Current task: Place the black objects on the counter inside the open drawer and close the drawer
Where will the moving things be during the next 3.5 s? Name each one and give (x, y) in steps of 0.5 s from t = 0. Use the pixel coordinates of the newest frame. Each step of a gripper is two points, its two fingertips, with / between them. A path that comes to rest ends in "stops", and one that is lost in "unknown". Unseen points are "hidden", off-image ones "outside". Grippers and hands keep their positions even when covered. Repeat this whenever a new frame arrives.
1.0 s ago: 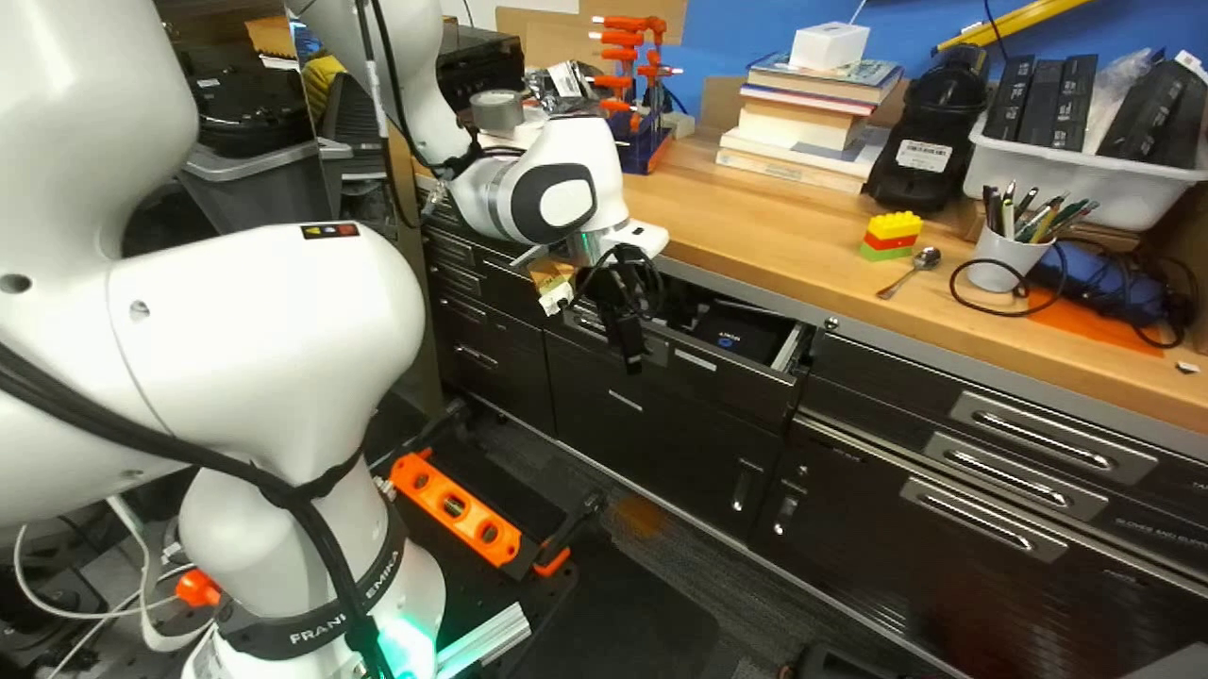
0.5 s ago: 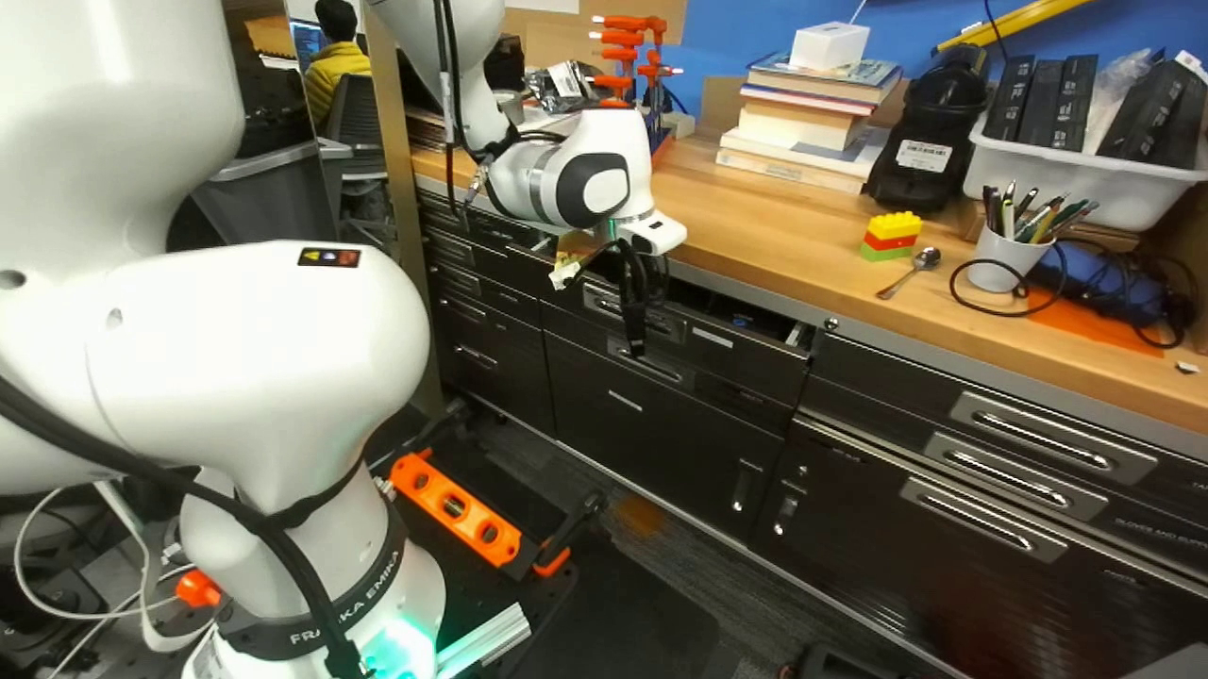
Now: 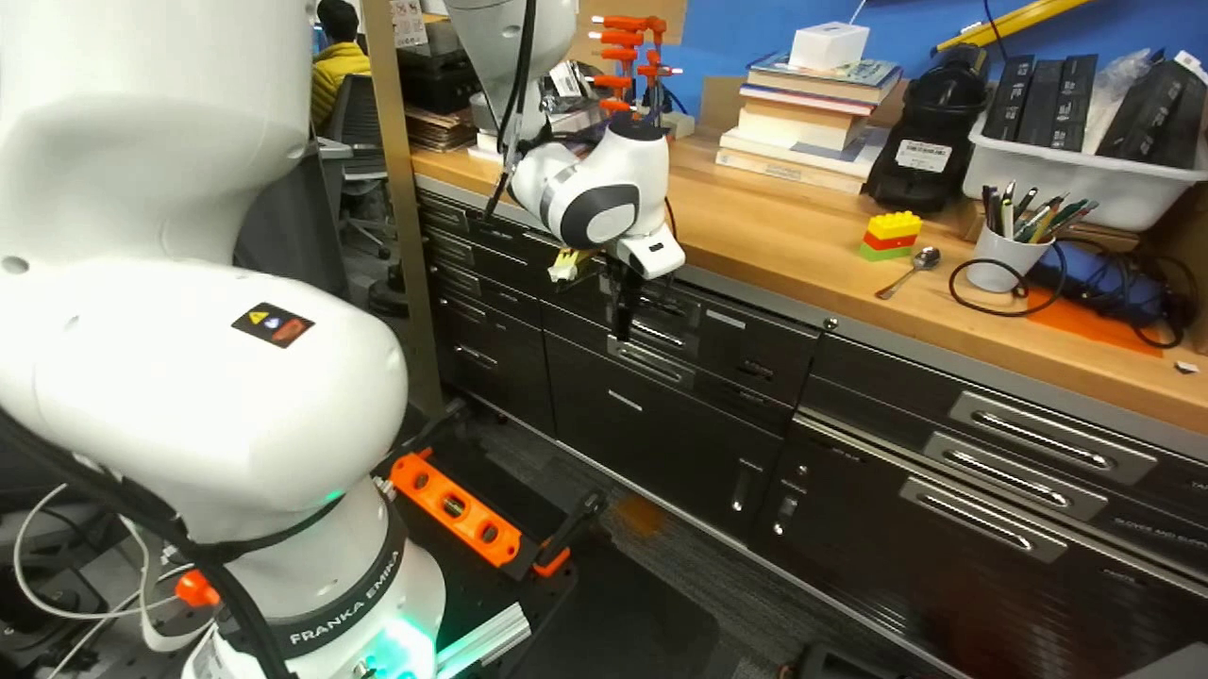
gripper: (624, 340)/(633, 305) (627, 342)/(633, 304) (672, 389)/(659, 352) (729, 372)/(686, 344) (758, 301)/(694, 287) (741, 208)/(666, 200) (726, 193)/(641, 184) unknown

